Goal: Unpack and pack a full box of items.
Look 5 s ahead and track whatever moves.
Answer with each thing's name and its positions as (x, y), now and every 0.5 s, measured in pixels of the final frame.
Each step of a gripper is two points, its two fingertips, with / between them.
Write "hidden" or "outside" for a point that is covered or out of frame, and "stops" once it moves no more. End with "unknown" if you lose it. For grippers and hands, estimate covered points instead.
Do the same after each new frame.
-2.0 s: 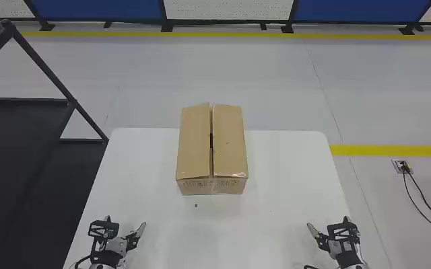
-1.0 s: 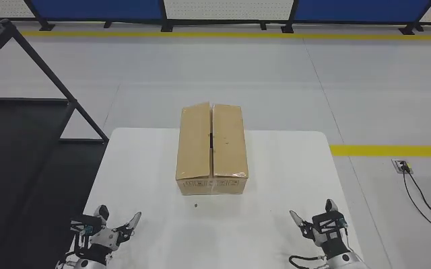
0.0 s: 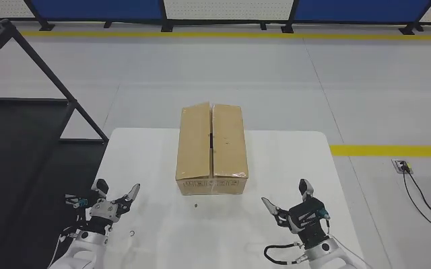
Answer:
robot's left gripper: (99, 181)/(140, 186) (104, 177)/(144, 182) (116, 168)/(153, 172) (117, 166)/(154, 169) (120, 165)/(158, 168) (144, 162)/(181, 172) (158, 165)/(192, 180) (167, 166)/(200, 184) (162, 164)/(197, 181) stops
robot's right gripper: (260, 201)/(304, 180) (253, 202)/(297, 180) (233, 204)/(275, 172) (236, 196)/(279, 170) (233, 197)/(276, 170) (234, 195)/(272, 168) (232, 189)/(267, 163) (232, 185)/(262, 160) (235, 184)/(263, 160) (235, 179)/(259, 156) (233, 175)/(256, 153)

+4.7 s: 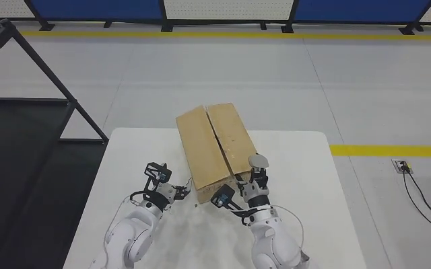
brown cardboard box: (218, 153) (218, 153) (218, 153) (219, 153) (221, 155) (224, 157) (226, 161) (227, 164) (225, 167) (225, 169) (227, 174)
robot's left gripper: (162, 164)/(197, 181) (162, 164)/(197, 181) (162, 164)/(197, 181) (162, 164)/(197, 181) (162, 164)/(197, 181) (162, 164)/(197, 181) (162, 164)/(197, 181) (146, 165)/(183, 177) (138, 165)/(176, 173) (129, 167)/(167, 171) (131, 167)/(168, 171)
robot's right gripper: (234, 176)/(258, 154) (234, 171)/(252, 153) (238, 163)/(242, 158) (240, 160)/(241, 159) (243, 162)/(243, 162) (243, 169)/(243, 168) (247, 175)/(247, 174) (247, 178)/(248, 178) (249, 179)/(249, 179) (252, 181)/(253, 180) (257, 185)/(257, 184)

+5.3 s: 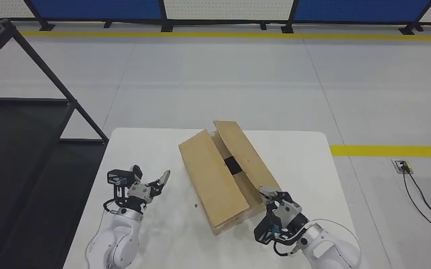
brown cardboard box: (229, 177) (229, 178) (230, 182) stops
robot's left gripper: (134, 167)/(170, 172) (126, 168)/(162, 168) (121, 166)/(156, 161) (124, 164)/(159, 160) (124, 157)/(159, 154) (138, 150)/(172, 152) (142, 147)/(177, 151) (150, 144)/(183, 153) (153, 148)/(185, 160) (150, 153)/(182, 165) (136, 154)/(170, 158)
robot's right gripper: (258, 188)/(259, 188) (257, 190)/(257, 190) (262, 196)/(262, 195) (261, 200)/(264, 195) (260, 222)/(281, 189) (272, 236)/(298, 199) (272, 231)/(299, 196) (278, 221)/(309, 190) (281, 213)/(315, 185) (279, 208)/(313, 180) (278, 210)/(313, 182)

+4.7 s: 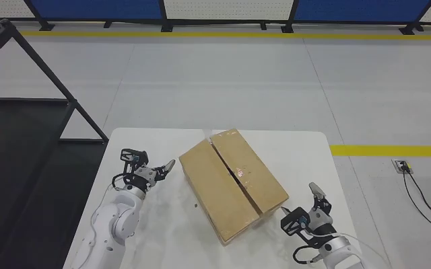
brown cardboard box: (233, 185) (229, 183) (227, 181) (225, 180) (224, 179) (228, 181) (231, 183) stops
robot's left gripper: (143, 153)/(176, 162) (136, 152)/(170, 157) (132, 156)/(167, 159) (132, 155)/(166, 159) (138, 152)/(173, 157) (145, 155)/(179, 164) (149, 159)/(181, 171) (155, 163)/(186, 178) (155, 167)/(186, 183) (154, 169)/(185, 185) (156, 170)/(186, 186)
robot's right gripper: (280, 210)/(315, 182) (275, 205)/(310, 177) (271, 192)/(305, 164) (275, 187)/(312, 162) (281, 208)/(318, 181) (279, 212)/(312, 183) (286, 208)/(323, 182) (287, 201)/(326, 179) (280, 189)/(319, 167) (286, 182)/(327, 163) (294, 211)/(332, 181)

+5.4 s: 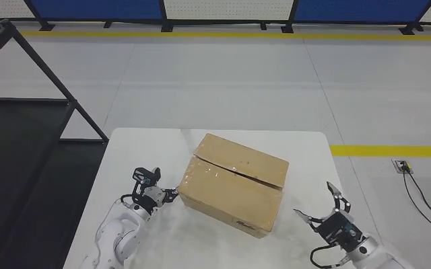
brown cardboard box: (234, 186) (234, 186) (234, 186) (234, 185) (234, 184) (235, 182) (237, 181) (238, 179) (238, 178) stops
robot's left gripper: (156, 169)/(187, 185) (156, 169)/(187, 185) (156, 169)/(187, 185) (156, 169)/(187, 185) (156, 169)/(187, 185) (158, 171)/(189, 188) (163, 174)/(193, 193) (162, 174)/(192, 192) (161, 172)/(192, 190) (158, 172)/(189, 189) (140, 162)/(176, 174)
robot's right gripper: (292, 213)/(329, 181) (291, 247)/(323, 211) (268, 249)/(296, 214) (265, 237)/(295, 206) (265, 230)/(296, 201) (270, 224)/(303, 197) (272, 220)/(306, 194) (267, 214)/(300, 189) (261, 211)/(295, 186) (262, 206)/(296, 182) (277, 211)/(315, 188)

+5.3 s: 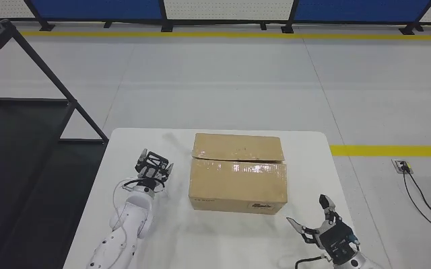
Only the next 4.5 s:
robot's left gripper: (140, 149)/(174, 165) (145, 145)/(177, 163) (155, 134)/(181, 156) (155, 130)/(183, 150) (143, 141)/(173, 156) (156, 144)/(181, 163) (151, 132)/(179, 150) (130, 141)/(165, 151) (106, 151)/(147, 155) (91, 160)/(136, 161)
robot's right gripper: (285, 221)/(324, 195) (287, 225)/(325, 198) (287, 226)/(326, 199) (290, 227)/(329, 201) (287, 226)/(325, 199) (286, 226)/(324, 199) (290, 231)/(329, 204) (287, 229)/(325, 202) (285, 226)/(322, 198) (284, 225)/(321, 196)

